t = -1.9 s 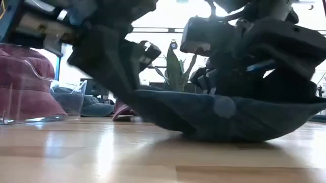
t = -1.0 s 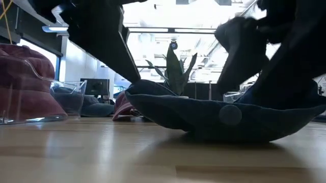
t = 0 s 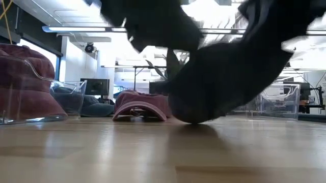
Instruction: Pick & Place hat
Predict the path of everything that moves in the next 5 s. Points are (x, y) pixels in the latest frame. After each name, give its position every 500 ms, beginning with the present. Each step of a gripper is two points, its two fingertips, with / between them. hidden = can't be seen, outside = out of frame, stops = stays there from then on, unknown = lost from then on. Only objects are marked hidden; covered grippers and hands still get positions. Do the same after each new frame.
dark blue baseball cap: (224, 80) (223, 57) (220, 39) (214, 45) (225, 61) (236, 77) (245, 91) (245, 95) (245, 99) stops
robot's left gripper: (199, 34)/(204, 17) outside (164, 42)/(163, 29) (164, 42)/(162, 29) (161, 40)/(157, 25) (161, 41)/(156, 26) (162, 42)/(159, 28) (162, 41)/(159, 27) (146, 39)/(144, 26) (131, 25)/(132, 18) (130, 77)/(135, 79)
robot's right gripper: (234, 58)/(234, 58) outside (221, 13)/(221, 13) (220, 19)/(220, 19) (238, 38)/(238, 38) (247, 66)/(247, 66) (246, 69)/(246, 68) (246, 62)/(248, 55) (222, 48)/(221, 50) (261, 46)/(260, 46) (248, 55)/(246, 56)

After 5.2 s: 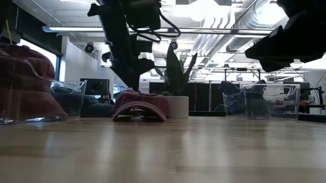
maroon baseball cap: (142, 106) (156, 107) (169, 108) (177, 109) (174, 98) (162, 78) (161, 75) (176, 96) (185, 109) (187, 110) (188, 111)
robot's left gripper: (132, 81)/(138, 84) (147, 92)/(152, 89) (161, 43)/(165, 36) (163, 83)/(171, 81) (159, 101)/(161, 99) (161, 29)/(161, 29) (177, 70)/(177, 70) (205, 91)/(206, 77) (199, 91)/(207, 91) (205, 116)/(217, 121) (188, 93)/(198, 99)
robot's right gripper: (247, 54)/(247, 54) (247, 53)/(247, 54) (247, 53)/(247, 53) (247, 53)/(247, 53) (247, 54)/(247, 54) (246, 56)/(246, 56) (246, 57)/(246, 57) (251, 59)/(249, 60) (253, 82)/(241, 87) (228, 105)/(227, 102) (231, 94)/(231, 94)

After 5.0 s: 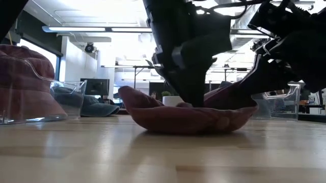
maroon baseball cap: (188, 111) (191, 107) (193, 103) (196, 102) (193, 101) (195, 102) (196, 103) (196, 103) (200, 106) (191, 88) (180, 66)
robot's left gripper: (188, 93)/(198, 99) (191, 119)/(196, 123) (186, 103)/(190, 106) (170, 99)/(174, 101) (151, 107)/(155, 111) (151, 89)/(153, 93) (202, 65)/(206, 65) (201, 105)/(209, 112) (219, 106)/(220, 106) (278, 105)/(278, 105) outside
robot's right gripper: (231, 94)/(231, 94) (236, 72)/(236, 72) (238, 70)/(238, 70) (242, 69)/(242, 69) (243, 70)/(242, 70) (244, 71)/(243, 71) (243, 72)/(243, 72) (244, 72)/(244, 72) (245, 74)/(245, 73) (264, 39)/(250, 46) (297, 17)/(280, 29)

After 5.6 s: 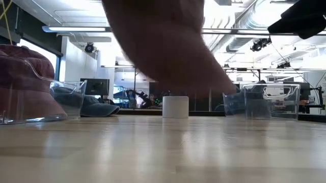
maroon baseball cap: (166, 38) (105, 19) (58, 24) (37, 43) (32, 56) (30, 61) (27, 60) (25, 58) (23, 61) (22, 68) (22, 69)
robot's left gripper: outside outside outside (65, 12)/(65, 12) (60, 27)/(60, 27) (51, 43)/(53, 43) (43, 29)/(50, 21) (52, 11)/outside (46, 18)/(50, 7) (49, 42)/(57, 39) outside
robot's right gripper: (283, 18)/(270, 30) (282, 21)/(269, 33) (279, 20)/(267, 32) (281, 20)/(268, 33) (282, 20)/(269, 33) (283, 28)/(269, 39) (283, 26)/(269, 37) (283, 25)/(269, 37) (272, 30)/(262, 41) (263, 35)/(254, 45) (282, 12)/(254, 29)

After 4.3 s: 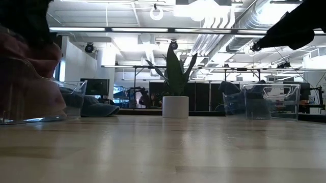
dark blue baseball cap: hidden hidden hidden hidden hidden hidden (298, 122) (290, 119) (288, 118) (282, 117) (271, 115)
robot's left gripper: (45, 41)/(53, 37) (64, 15)/(66, 0) (116, 41)/(117, 27) (168, 99)/(174, 89) (179, 86)/(184, 77) (181, 85)/(184, 76) (191, 71)/(195, 59) (187, 75)/(192, 63) (186, 75)/(191, 63) (205, 50)/(211, 35) (231, 72)/(242, 64)
robot's right gripper: (268, 35)/(258, 45) (268, 20)/(252, 33) (268, 21)/(242, 36) (285, 39)/(258, 55) outside outside (322, 98)/(315, 107) (252, 30)/(251, 32) (315, 17)/(314, 18) outside (323, 115)/(320, 116)

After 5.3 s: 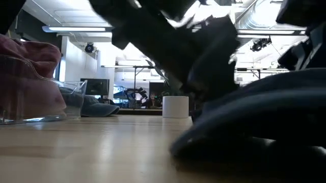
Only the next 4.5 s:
dark blue baseball cap: (265, 114) (258, 103) (250, 92) (239, 79) (227, 66) (219, 92) (222, 109) (216, 111) (206, 111) (206, 111)
robot's left gripper: (240, 103)/(251, 103) (238, 65)/(239, 65) outside (171, 38)/(171, 38) outside (144, 40)/(144, 40) (205, 60)/(205, 60) (205, 127)/(205, 127) (176, 93)/(176, 93) (215, 118)/(215, 118)
robot's right gripper: (298, 89)/(296, 90) (317, 39)/(316, 39) outside (280, 21)/(278, 22) (222, 9)/(221, 9) (249, 79)/(232, 82) (272, 58)/(255, 64) (296, 86)/(284, 90) (252, 92)/(252, 92) (250, 82)/(250, 82)

